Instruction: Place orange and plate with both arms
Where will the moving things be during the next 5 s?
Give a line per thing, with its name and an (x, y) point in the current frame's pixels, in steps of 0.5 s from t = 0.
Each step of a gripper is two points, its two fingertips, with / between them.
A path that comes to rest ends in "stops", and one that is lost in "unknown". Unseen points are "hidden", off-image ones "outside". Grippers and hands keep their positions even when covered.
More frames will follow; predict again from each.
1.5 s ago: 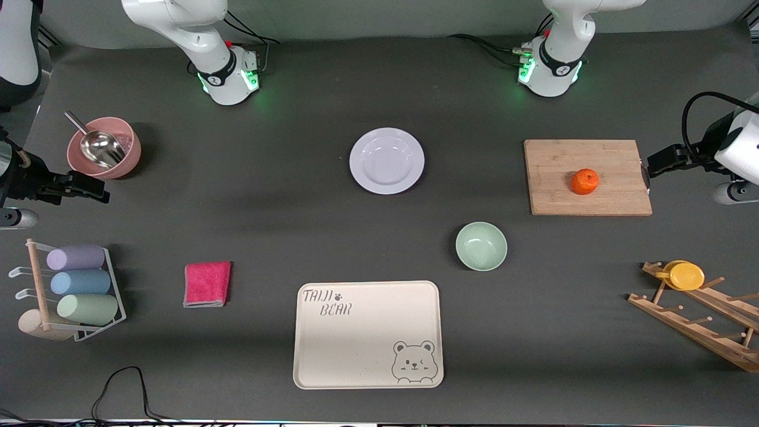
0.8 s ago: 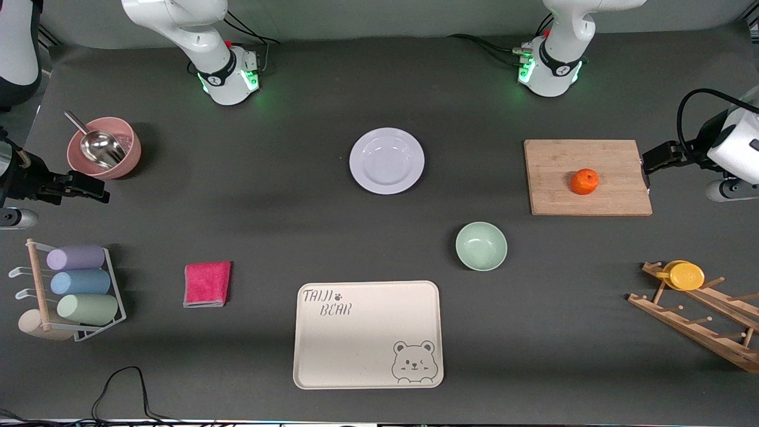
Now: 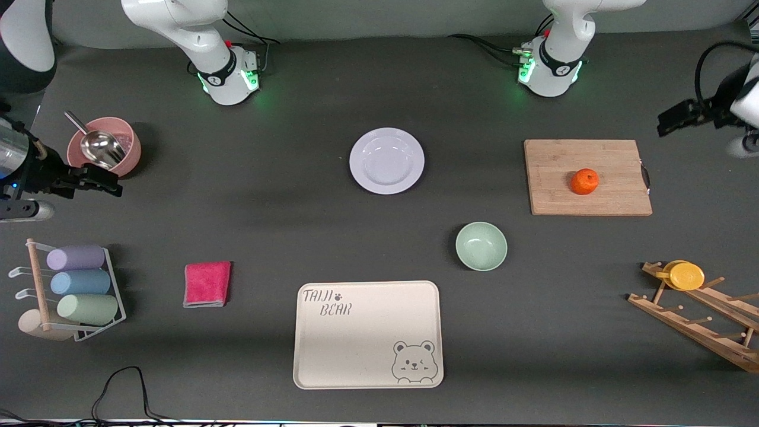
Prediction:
orange: (585, 181) (585, 181) (585, 181) (585, 181) (585, 181) (585, 181) (585, 181) (585, 181) (595, 183) (632, 178) (648, 177)
robot's left gripper: (662, 130)/(714, 123) (655, 108)/(705, 100) (629, 138)/(673, 131) (607, 168)/(643, 163) (589, 182)/(621, 178) (577, 184)/(607, 180) (575, 184)/(605, 181) (577, 185)/(598, 183) (583, 186)/(604, 184) (625, 182)/(651, 179) (652, 183)/(682, 179)
robot's right gripper: (75, 194)/(119, 192) (123, 148)/(166, 150) (157, 123)/(199, 123) (192, 126)/(227, 120) (239, 143)/(263, 129) (276, 159)/(289, 144) (295, 174)/(303, 162) (304, 174)/(310, 162) (308, 172)/(312, 160) stops

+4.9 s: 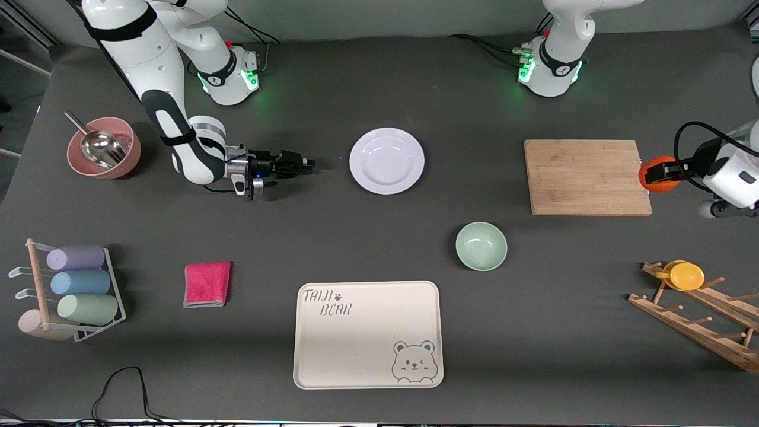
orange: (658, 174) (608, 189) (557, 203) (494, 222) (448, 223) hidden hidden hidden (388, 158) stops
robot's left gripper: (649, 179)/(678, 176) (643, 194)/(674, 191) (566, 209)/(595, 204) (480, 232)/(507, 224) (434, 237)/(459, 227) (383, 199)/(406, 191) (375, 174)/(397, 169) (378, 164)/(398, 159) (374, 160)/(399, 153) (382, 175)/(412, 165) (488, 206)/(524, 192)
robot's right gripper: (313, 169)/(315, 163) (313, 169)/(315, 163) (315, 169)/(317, 163) (314, 170)/(316, 164) (314, 171)/(316, 164) (314, 171)/(316, 165) (314, 171)/(316, 165) (314, 171)/(316, 165) (314, 171)/(316, 165) (314, 171)/(316, 165) (329, 174)/(331, 168)

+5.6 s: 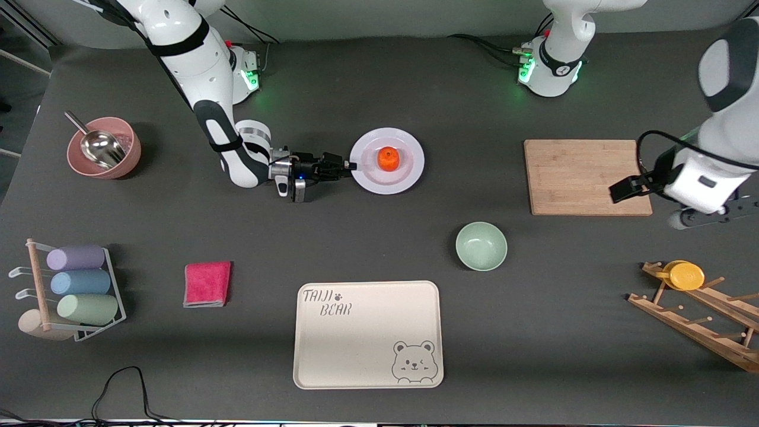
orange: (388, 158) (388, 158) (392, 169) (386, 182) (380, 228) (376, 296) (375, 331) (371, 331) stops
pale lavender plate: (387, 160) (387, 160) (390, 169) (382, 182) (376, 228) (372, 295) (371, 329) (368, 328) stops
robot's left gripper: (616, 198)/(659, 188) (664, 182)/(712, 173) (662, 181)/(711, 172) (667, 187)/(717, 177) (666, 186)/(717, 179) (658, 188)/(708, 181) (645, 188)/(695, 183) (644, 188)/(695, 183) (651, 189)/(702, 183) (656, 189)/(706, 183) (660, 190)/(711, 183)
robot's right gripper: (354, 173)/(356, 167) (359, 171)/(360, 168) (361, 177)/(361, 176) (349, 190)/(349, 190) (344, 232)/(344, 231) (329, 306)/(330, 306) (334, 333)/(334, 333) (329, 333)/(329, 333) (329, 331)/(330, 331) (321, 326)/(326, 325) (277, 320)/(290, 319)

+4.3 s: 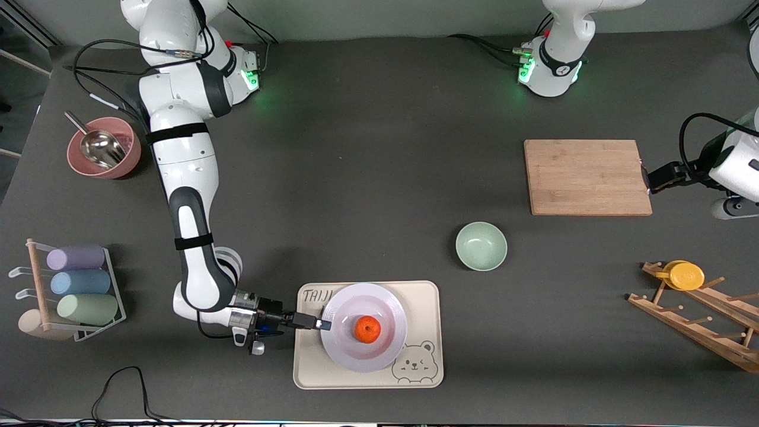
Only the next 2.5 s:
robot's left gripper: (654, 189)/(705, 183) (659, 190)/(710, 183) (661, 189)/(712, 183) (669, 187)/(719, 184) (674, 184)/(725, 181) (674, 183)/(724, 181)
robot's right gripper: (326, 327)/(330, 327) (299, 325)/(309, 324) (222, 307)/(246, 299) (112, 265)/(151, 256) (70, 204)/(113, 200) (68, 198)/(111, 195)

